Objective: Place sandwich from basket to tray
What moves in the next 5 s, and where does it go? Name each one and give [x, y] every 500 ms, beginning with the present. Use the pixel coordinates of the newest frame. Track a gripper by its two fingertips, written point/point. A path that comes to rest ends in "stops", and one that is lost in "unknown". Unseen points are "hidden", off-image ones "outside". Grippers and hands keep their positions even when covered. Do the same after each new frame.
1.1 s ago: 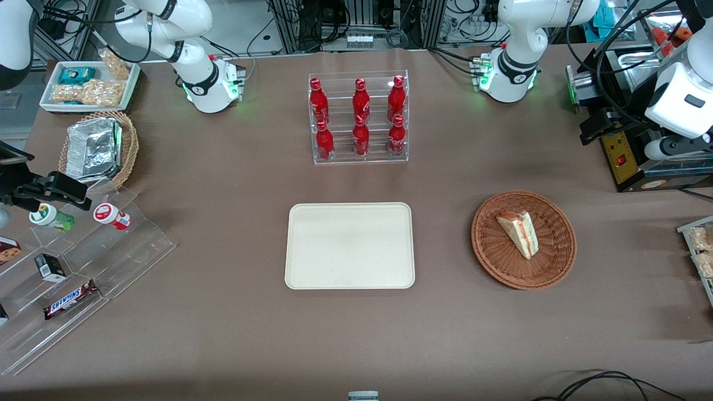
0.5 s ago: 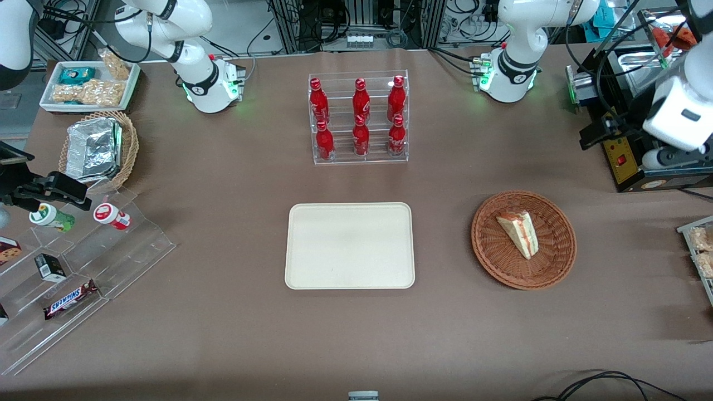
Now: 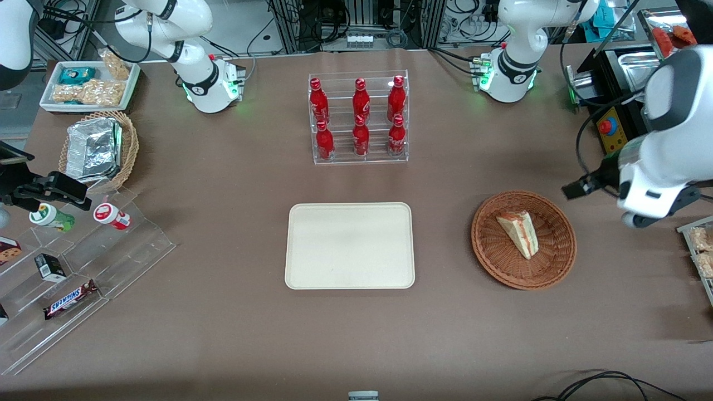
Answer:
triangular sandwich: [519, 233] [519, 233] [519, 233] [519, 233] [520, 232] [510, 228] [460, 225] [393, 231] [355, 237] [352, 243] [352, 243]
gripper: [566, 191]/[600, 172] [533, 220]/[555, 195] [520, 228]/[539, 206] [516, 231]/[536, 210] [507, 229]/[522, 215] [518, 216]/[523, 212] [443, 197]/[448, 196] [370, 211]/[375, 211] [354, 228]/[358, 227] [346, 231]/[361, 229] [348, 226]/[382, 219]

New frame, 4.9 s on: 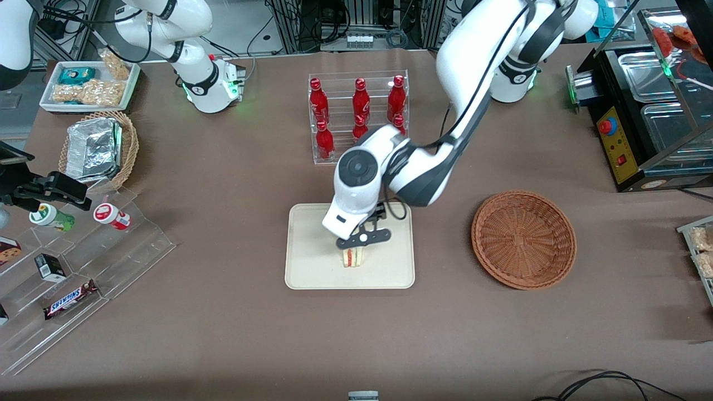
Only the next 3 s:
gripper: [340, 229]/[371, 223] [418, 201]/[457, 193] [523, 166]/[564, 159] [575, 150]/[621, 142] [584, 144]/[630, 135] [596, 127]/[642, 124] [593, 133]/[640, 128]

